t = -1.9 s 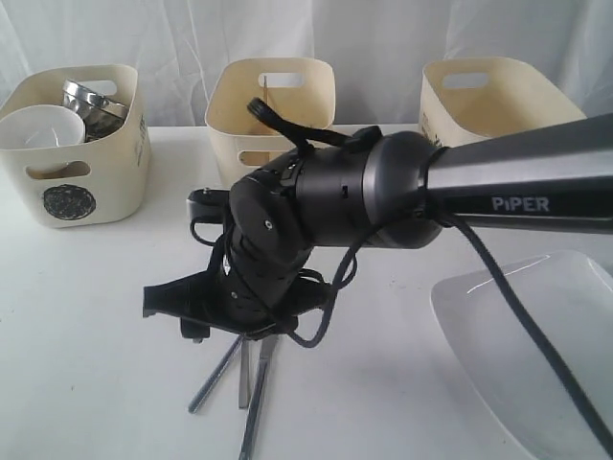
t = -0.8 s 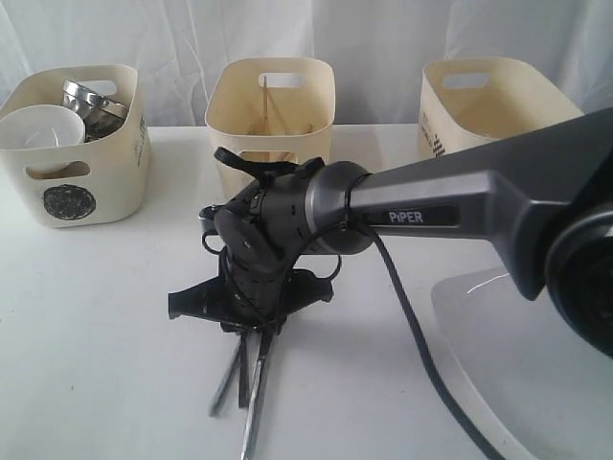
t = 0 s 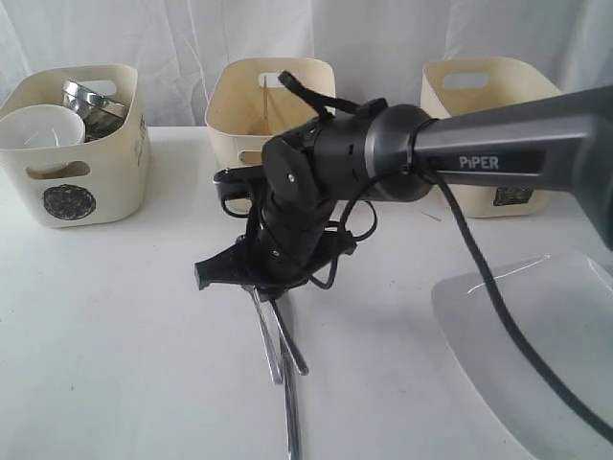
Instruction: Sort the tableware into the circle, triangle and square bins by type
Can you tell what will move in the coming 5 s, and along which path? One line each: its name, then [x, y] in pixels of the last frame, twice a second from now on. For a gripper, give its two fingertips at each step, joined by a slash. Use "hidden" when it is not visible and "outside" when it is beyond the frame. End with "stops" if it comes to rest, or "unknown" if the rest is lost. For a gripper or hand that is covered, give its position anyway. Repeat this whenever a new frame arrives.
metal spoon: [271, 301] [315, 286] [385, 274] [305, 117] [245, 70] [298, 34] [276, 68] [256, 91] [254, 99] [252, 103] [252, 103]
small metal fork: [263, 328] [282, 321] [301, 315] stops
robot's right gripper: [265, 292]/[270, 291] [309, 281]/[314, 280] [398, 283]/[403, 280] [296, 100]/[302, 99] [242, 53]/[247, 52] [301, 15]/[305, 15] [278, 47]/[307, 48] [307, 63]/[309, 62] [311, 290]/[311, 290] [275, 323]/[319, 308] [277, 309]/[326, 317]

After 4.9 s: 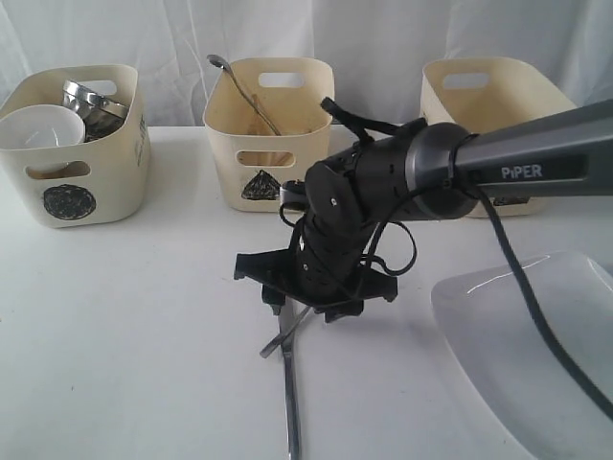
small metal fork: [305, 313] [305, 313] [319, 309] [321, 283] [306, 180] [290, 86] hidden hidden hidden hidden hidden
robot's right gripper: [277, 308]/[326, 316] [290, 288]/[333, 301] [318, 288]/[324, 290] [313, 255]/[314, 255] [282, 183]/[283, 183] [270, 17]/[271, 18] [283, 45]/[285, 46] [284, 68]/[301, 72] [296, 67]/[297, 67] [323, 291]/[323, 291] [257, 352]/[290, 338]

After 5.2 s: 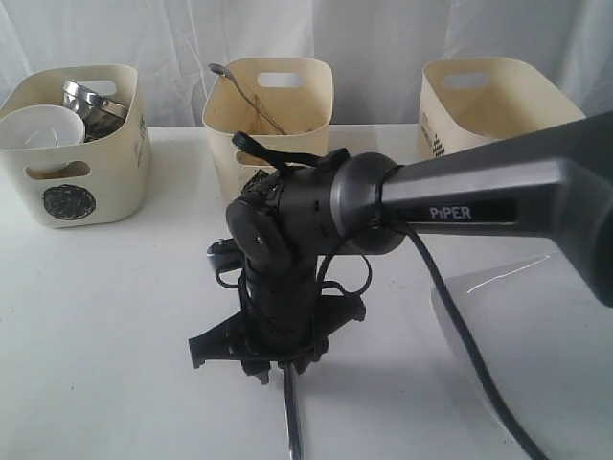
metal table knife: [288, 374] [289, 363] [289, 340] [288, 323] [264, 262] [288, 117] [298, 30] [297, 44] [281, 132] [283, 161] [283, 161]
robot's right gripper: [262, 374]/[298, 363] [279, 371]/[299, 365] [294, 351]/[305, 347] [289, 334]/[299, 328] [259, 279]/[269, 274] [281, 107]/[289, 110] [297, 16]/[303, 20] [298, 24]/[304, 26] [286, 48]/[298, 52] [334, 45]/[334, 45] outside

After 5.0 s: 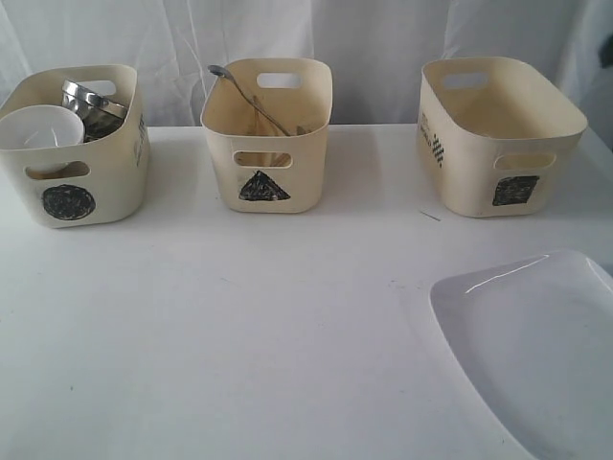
white square plate: [554, 355] [554, 355] [554, 355] [536, 348] [514, 340] [494, 337] [465, 335] [446, 334] [439, 332] [417, 319] [334, 155]
robot's right gripper: outside outside outside outside outside [608, 355]/outside [577, 341]/[580, 344] [542, 339]/[545, 342] [541, 344]/[545, 348] [517, 322]/[519, 325] [440, 213]/[441, 216]

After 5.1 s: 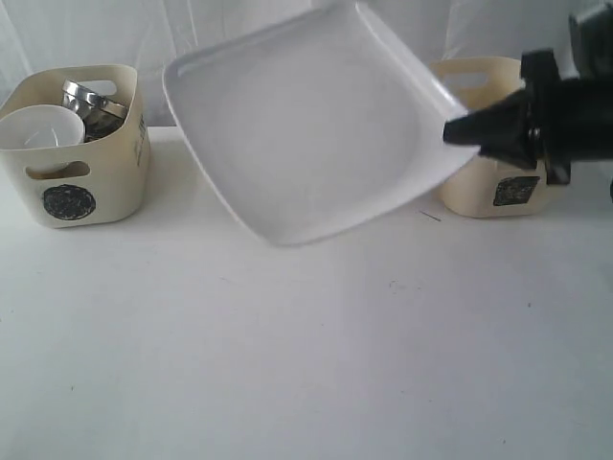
white square plate: [318, 123] [484, 0] [558, 11] [530, 66] [525, 107] stops
robot's right gripper: [444, 138]/[445, 141] outside outside outside [604, 0]/outside outside outside outside outside outside outside

